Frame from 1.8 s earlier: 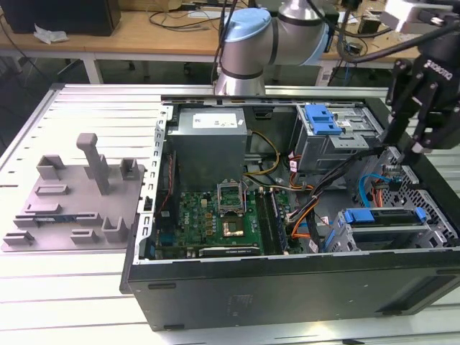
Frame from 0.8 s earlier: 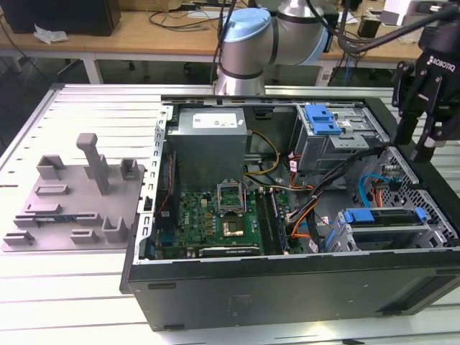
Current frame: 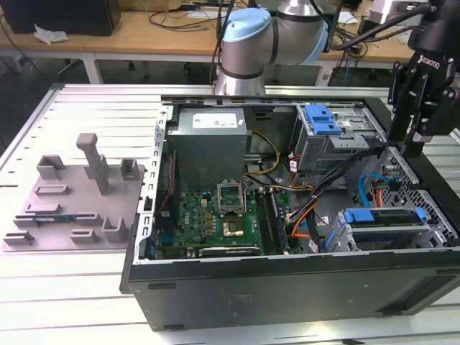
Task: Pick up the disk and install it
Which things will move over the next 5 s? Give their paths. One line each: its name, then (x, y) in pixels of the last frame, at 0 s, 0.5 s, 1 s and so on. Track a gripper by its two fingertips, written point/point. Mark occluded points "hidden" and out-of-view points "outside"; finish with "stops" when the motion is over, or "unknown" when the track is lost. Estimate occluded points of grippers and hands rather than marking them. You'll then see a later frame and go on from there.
gripper: (396, 140)/(411, 154) (396, 139)/(411, 152) (389, 141)/(403, 152) (394, 153)/(409, 163) (390, 150)/(405, 158) (388, 153)/(406, 162) (387, 155)/(407, 164) (387, 155)/(406, 164) (387, 157)/(404, 164) (390, 160)/(403, 165) (391, 160)/(402, 166)

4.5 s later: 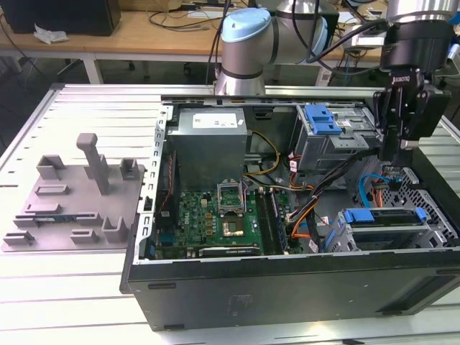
black SATA power connector: (392, 171) (392, 171) (392, 171) (392, 171) (392, 171) (392, 171) (392, 171) (392, 172) (395, 174) (399, 177) (403, 180)
gripper: (390, 160)/(403, 165) (391, 160)/(402, 166) (390, 162)/(401, 167) (390, 164)/(400, 169) (392, 165)/(398, 168) (393, 166)/(397, 168) (394, 167)/(396, 168) (394, 167)/(396, 168) (395, 169)/(397, 170) (399, 166)/(401, 167) (406, 170)/(408, 171)

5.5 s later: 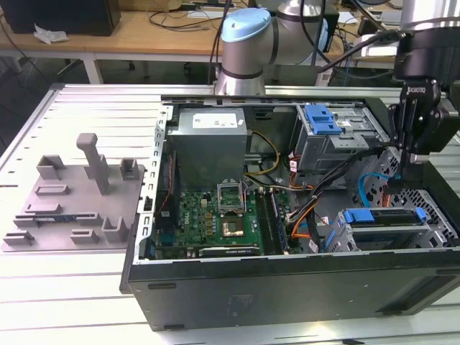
black SATA power connector: (407, 183) (404, 188) (403, 193) (403, 197) (403, 199) (401, 198) (398, 197) (399, 199) stops
gripper: (410, 178)/(412, 180) (408, 183)/(410, 185) (407, 187)/(409, 190) (408, 194)/(410, 197) (407, 196)/(409, 199) (404, 193)/(406, 196) (403, 191)/(405, 194) (404, 194)/(406, 197) stops

